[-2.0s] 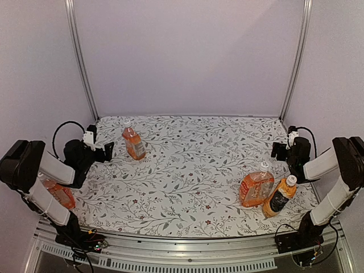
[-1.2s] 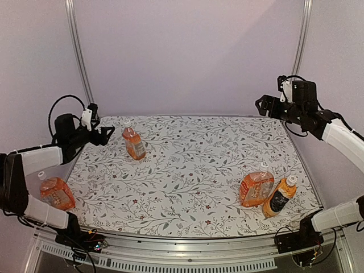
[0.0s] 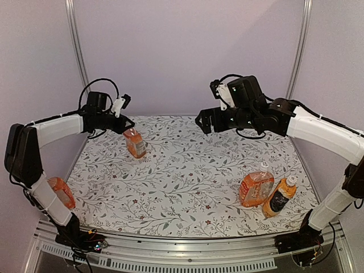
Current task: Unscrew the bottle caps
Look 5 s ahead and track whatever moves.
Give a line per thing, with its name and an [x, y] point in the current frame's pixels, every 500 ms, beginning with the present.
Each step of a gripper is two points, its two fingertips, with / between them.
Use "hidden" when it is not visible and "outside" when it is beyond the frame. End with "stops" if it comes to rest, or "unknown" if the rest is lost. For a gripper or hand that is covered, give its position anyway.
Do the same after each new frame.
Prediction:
orange-labelled tea bottle: [134, 141] [130, 126] [130, 131] [133, 131] [132, 118] [124, 105] [123, 105] [123, 110] [125, 112] [125, 112] [125, 132]
white bottle cap: [128, 123] [117, 103] [116, 105] [120, 104] [127, 78] [130, 57] [135, 69] [145, 90] [155, 103] [154, 103] [155, 122]
robot's left gripper: [131, 123]/[133, 123] [121, 102]/[125, 103] [119, 108]/[123, 108] [111, 102]/[125, 102] [95, 94]/[91, 113] [114, 102]/[110, 124] [116, 112]/[114, 120] [115, 104]/[119, 113] stops
robot's right gripper: [196, 120]/[219, 116] [143, 122]/[168, 106] [125, 135]/[140, 123] [132, 133]/[138, 128] [136, 113]/[141, 108] [130, 113]/[132, 106] [127, 119]/[133, 105] [149, 103]/[170, 96] [150, 105]/[164, 105] [149, 102]/[159, 102] [150, 104]/[154, 104]

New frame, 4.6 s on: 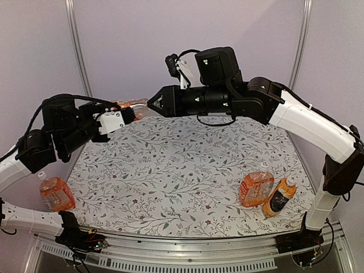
orange-labelled tea bottle: [125, 113] [125, 139] [126, 165] [126, 164] [129, 140] [127, 131] [125, 132] [119, 174] [120, 161] [120, 146] [121, 138]
white bottle cap: [154, 104] [155, 129] [155, 154] [156, 158] [155, 135] [155, 127] [151, 126] hidden [147, 155] [147, 138] [147, 130]
robot's left gripper: [116, 104]/[120, 113] [117, 110]/[120, 120] [122, 158]/[122, 168] [121, 162]/[120, 173] [120, 132]/[122, 141] [118, 123]/[120, 133] [117, 125]/[119, 135] [115, 168]/[114, 178] [117, 156]/[116, 167] [116, 133]/[119, 143] [116, 130]/[119, 140]
robot's right gripper: [148, 103]/[158, 103] [149, 108]/[153, 108] [156, 157]/[157, 150] [162, 181]/[157, 152] [158, 129]/[177, 118] [149, 125]/[159, 127] [148, 128]/[152, 128] [145, 176]/[145, 169] [143, 188]/[143, 147] [138, 138]/[163, 118] [140, 128]/[150, 124]

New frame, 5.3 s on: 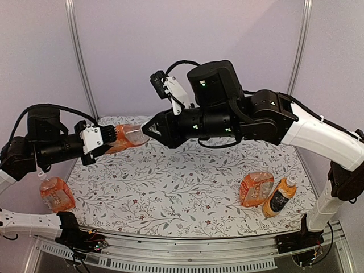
orange-labelled tea bottle: [121, 138] [121, 186] [112, 140] [98, 118] [101, 122] [107, 135] [110, 141] [112, 145] [135, 142] [203, 125] [206, 128]
white bottle cap: [147, 129] hidden hidden hidden hidden [181, 195] stops
robot's left gripper: [116, 132]/[119, 142] [116, 177]/[114, 187] [101, 131]/[105, 138] [90, 118]/[96, 124] [92, 118]/[97, 124] [97, 126]/[99, 135] [103, 139]/[103, 148] [105, 140]/[104, 149] [103, 127]/[106, 158] [95, 122]/[106, 148] [98, 122]/[110, 148]
robot's right gripper: [144, 128]/[149, 125] [170, 178]/[169, 168] [163, 163]/[165, 157] [178, 191]/[181, 187] [175, 200]/[187, 188] [156, 161]/[171, 140] [127, 124]/[137, 93] [107, 127]/[112, 111] [124, 122]/[128, 117] [196, 109]/[201, 108] [202, 112]/[207, 112]

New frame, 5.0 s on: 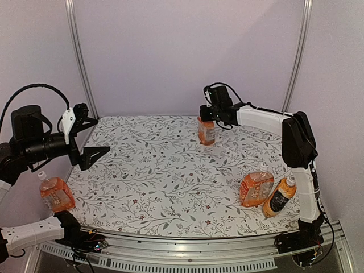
orange-labelled tea bottle: [56, 193] [56, 193] [56, 193] [56, 193] [56, 193] [56, 193] [55, 191] [54, 175] [102, 147] [122, 126] [122, 120]
white bottle cap: [42, 175] [42, 175] [42, 175] [42, 175] [42, 175] [42, 175] hidden [44, 156] [89, 127] [108, 106] [111, 96]
robot's left gripper: [98, 122]/[110, 147] [99, 122]/[111, 147] [98, 129]/[110, 154] [73, 146]/[84, 168] [38, 153]/[56, 160] [34, 168]/[49, 171] [43, 174]/[49, 176] [43, 144]/[47, 146] [105, 101]/[106, 107] [117, 101]/[119, 106] [121, 91]/[124, 96]
robot's right gripper: [201, 112]/[207, 111] [195, 116]/[213, 112] [195, 101]/[214, 98] [185, 114]/[203, 106] [184, 126]/[203, 115] [182, 131]/[202, 118] [184, 133]/[203, 118] [180, 133]/[199, 118] [133, 128]/[152, 108] [125, 136]/[139, 118] [127, 133]/[133, 125]

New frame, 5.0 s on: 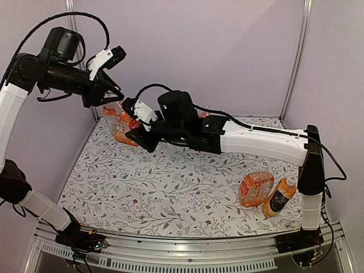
orange-labelled tea bottle: [122, 120] [135, 108] [132, 108] [131, 110] [129, 114] [120, 113] [121, 111] [121, 113] [120, 113] [121, 140] [122, 164]
white bottle cap: [111, 96] [137, 74] [140, 62] [140, 62] [140, 70] [143, 93] [147, 101] [148, 102] [147, 102] [151, 132] [155, 160]
robot's left gripper: [121, 91]/[124, 96] [100, 79]/[107, 102] [105, 115]/[101, 141] [123, 116]/[120, 126] [121, 121]/[121, 128] [108, 115]/[114, 125] [107, 111]/[112, 121] [107, 114]/[112, 123] [106, 114]/[111, 123] [111, 149]/[112, 161] [114, 161]/[113, 173]
robot's right gripper: [127, 133]/[133, 125] [134, 125]/[139, 120] [135, 126]/[136, 118] [133, 133]/[134, 124] [140, 141]/[147, 118] [153, 80]/[173, 79] [140, 106]/[153, 105] [142, 101]/[150, 101] [140, 102]/[146, 102] [144, 146]/[145, 139] [151, 167]/[144, 142]

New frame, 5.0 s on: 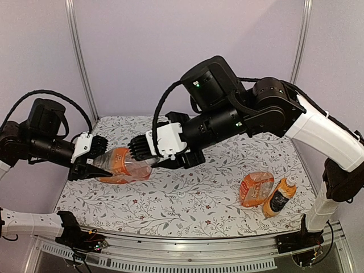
orange-labelled tea bottle: [122, 165] [125, 141] [128, 124] [127, 123] [122, 167] [121, 167] [126, 152] [130, 138] [130, 138] [122, 174] [122, 170]
white bottle cap: [155, 161] [152, 137] [155, 117] [155, 116] hidden hidden hidden [157, 135] [156, 135] hidden hidden
robot's left gripper: [114, 162]/[112, 174] [117, 140]/[118, 151] [115, 123]/[118, 133] [114, 123]/[117, 133] [114, 164]/[112, 176] [115, 162]/[113, 174] [118, 140]/[119, 151] [117, 136]/[118, 147] [117, 136]/[118, 147] [115, 173]/[113, 184] [116, 168]/[114, 179]
robot's right gripper: [151, 164]/[145, 146] [140, 140]/[157, 109] [148, 110]/[162, 111] [148, 117]/[154, 117] [150, 173]/[149, 163] [148, 185]/[138, 145] [147, 126]/[166, 108] [153, 127]/[165, 127] [151, 138]/[157, 137] [152, 184]/[151, 174] [154, 187]/[145, 147]

